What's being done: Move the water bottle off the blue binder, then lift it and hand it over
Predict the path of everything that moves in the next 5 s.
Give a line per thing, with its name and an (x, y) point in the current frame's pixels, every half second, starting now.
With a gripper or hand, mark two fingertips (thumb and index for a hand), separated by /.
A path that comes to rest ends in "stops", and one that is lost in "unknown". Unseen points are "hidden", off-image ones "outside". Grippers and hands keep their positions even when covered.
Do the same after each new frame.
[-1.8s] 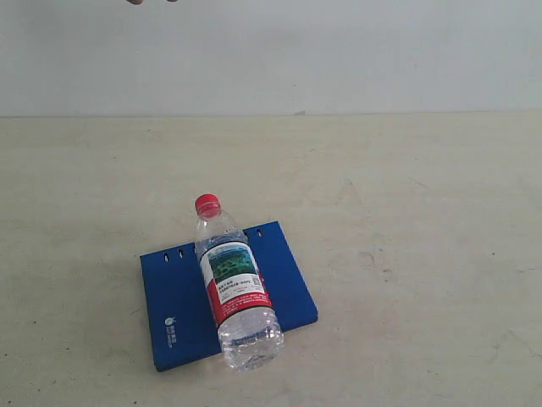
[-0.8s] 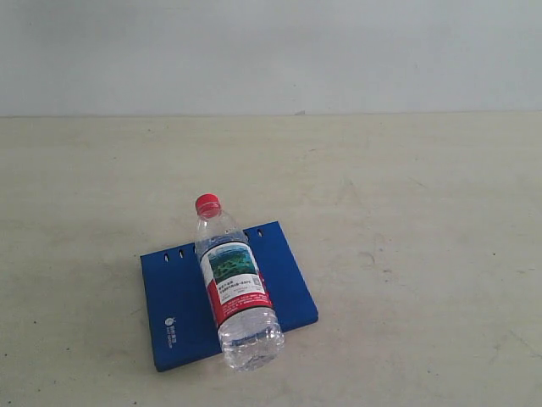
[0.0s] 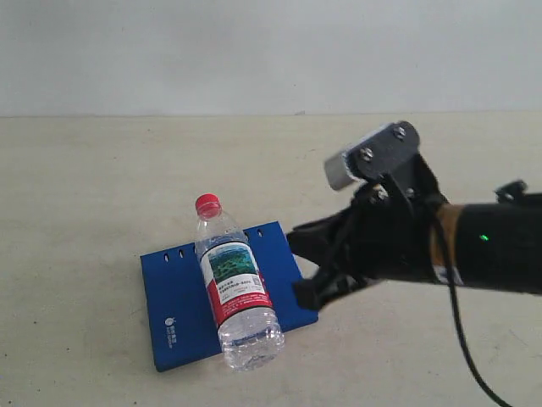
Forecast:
clear water bottle with red cap: (237, 287) (237, 287) (237, 287) (246, 286) (255, 284) (302, 279) (376, 270) (421, 261) (433, 259) (441, 259) (443, 259)
robot's right gripper: (291, 238)/(291, 238) (224, 133)/(261, 115) (217, 185)/(251, 169) (179, 178)/(214, 158) (174, 198)/(209, 171) (176, 194)/(212, 168) (203, 97)/(241, 96) (319, 129)/(356, 112) (352, 175)/(387, 156) (387, 205)/(422, 186) (381, 204)/(417, 190)

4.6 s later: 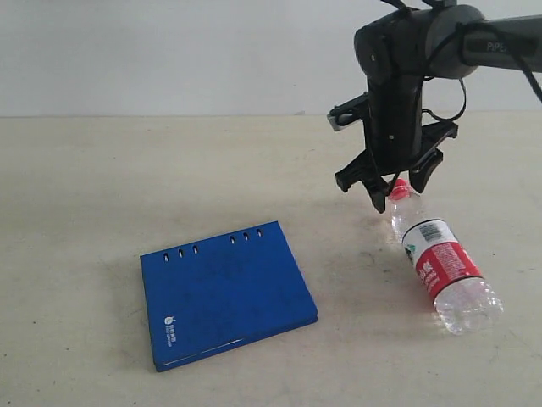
clear water bottle with red cap: (443, 259) (443, 259) (442, 259) (438, 259) (428, 214) (404, 160) (381, 129) (381, 122) (390, 119) (394, 117) (394, 117)
robot's right gripper: (383, 207)/(418, 189) (381, 203)/(418, 189) (374, 195)/(405, 184) (376, 195)/(404, 185) (392, 191)/(411, 181) (368, 100)/(388, 92) (351, 58)/(372, 50) (345, 60)/(378, 46) outside (292, 79)/(319, 61) (259, 183)/(262, 178)

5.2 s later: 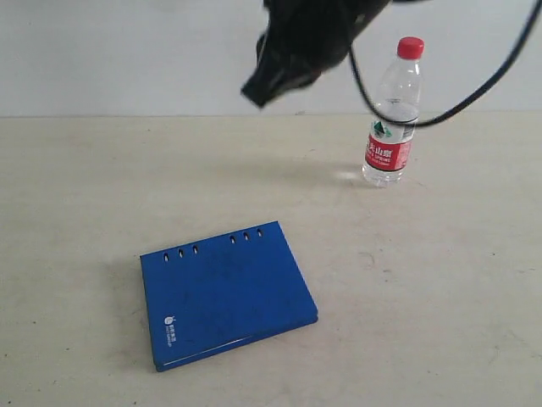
robot's left gripper: outside outside outside outside (79, 282)/(117, 289) (121, 278)/(155, 284) (126, 259)/(160, 265) (124, 265)/(158, 272) (124, 266)/(158, 272) (145, 279)/(177, 287) (147, 281)/(179, 289)
robot's right gripper: (259, 78)/(260, 77) outside (367, 286)/(406, 269) (345, 246)/(386, 235) (344, 258)/(384, 247) (333, 278)/(369, 267) (324, 254)/(345, 249) (340, 243)/(341, 243) (303, 276)/(332, 261) (290, 251)/(318, 246) (274, 259)/(301, 257)

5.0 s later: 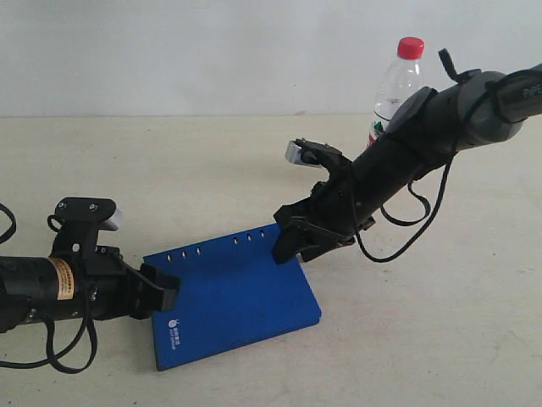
blue ring binder: (229, 294) (219, 293) (205, 293) (194, 300) (190, 318) (188, 328) (192, 333) (196, 340) (200, 346) stops
robot's left gripper: (147, 281)/(179, 289) (144, 279)/(176, 285) (139, 275)/(173, 281) (146, 220)/(191, 240) (208, 228)/(228, 280) (177, 206)/(205, 247) (81, 249)/(132, 268) (117, 260)/(164, 278) (114, 276)/(157, 296) (142, 286)/(145, 288) (141, 279)/(144, 280)
robot's right gripper: (274, 259)/(301, 257) (258, 257)/(276, 253) (265, 254)/(266, 253) (255, 267)/(256, 267) (269, 286)/(269, 285) (263, 240)/(263, 240) (259, 271)/(280, 263) (234, 264)/(251, 261) (240, 333)/(248, 327) outside (293, 386)/(293, 386)

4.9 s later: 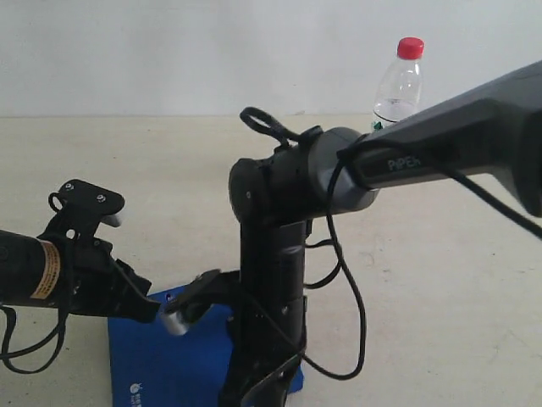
blue ring binder: (201, 348) (201, 333) (201, 319) (202, 307) (202, 307) (202, 307) (213, 288) (237, 248) (254, 222) (257, 218) (257, 218)
human hand: outside outside outside outside outside outside (106, 0)/(80, 10) (98, 1)/(72, 12) (88, 1)/(63, 11) stops
robot's left gripper: (142, 285)/(145, 287) (121, 263)/(125, 264) (119, 264)/(122, 266) (117, 265)/(120, 266) (116, 265)/(120, 266) (113, 267)/(116, 268) (56, 246)/(60, 247) (56, 244)/(60, 245) (103, 230)/(107, 231) (154, 213)/(191, 212) (189, 205)/(220, 202)
robot's right gripper: outside (324, 287)/(324, 287) (238, 353)/(238, 353) (253, 282)/(254, 282) (207, 344)/(207, 344) (140, 384)/(140, 384) (184, 387)/(184, 387) (243, 321)/(243, 321) (292, 278)/(292, 278) (286, 236)/(293, 229) (318, 191)/(340, 187)

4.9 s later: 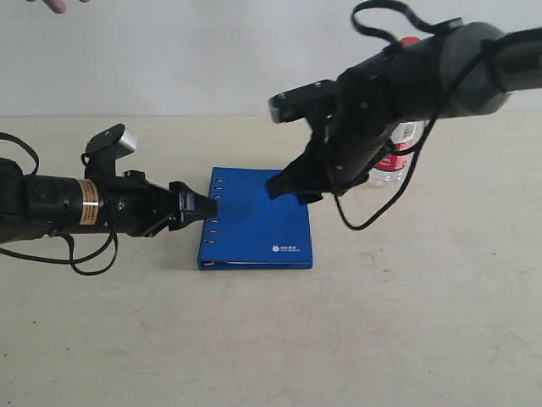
blue ring binder: (257, 218) (257, 218) (257, 218) (241, 217) (231, 217) (230, 217) (225, 213) (220, 212) (220, 218) (228, 226) (239, 230)
human hand: (85, 0)/(60, 10) (86, 2)/(62, 13) (109, 2)/(86, 13) (137, 5)/(112, 18) (135, 8)/(110, 22) (127, 10)/(102, 23) (123, 9)/(99, 22) (119, 6)/(96, 19) (116, 4)/(92, 19) (135, 1)/(113, 6) outside
robot's left gripper: (186, 211)/(217, 208) (186, 203)/(217, 204) (185, 207)/(216, 209) (185, 207)/(216, 210) (185, 207)/(217, 210) (190, 205)/(220, 208) (175, 198)/(208, 202) (163, 193)/(192, 193) (175, 194)/(197, 198) (189, 190)/(201, 197) (211, 199)/(228, 210)
robot's right gripper: (300, 199)/(329, 188) (283, 189)/(308, 189) (297, 209)/(318, 214) (283, 209)/(299, 217) (269, 190)/(282, 199) (261, 190)/(272, 197) (263, 182)/(264, 183) (249, 183)/(250, 183) (250, 192)/(250, 192) (266, 214)/(266, 214) (275, 220)/(276, 220)

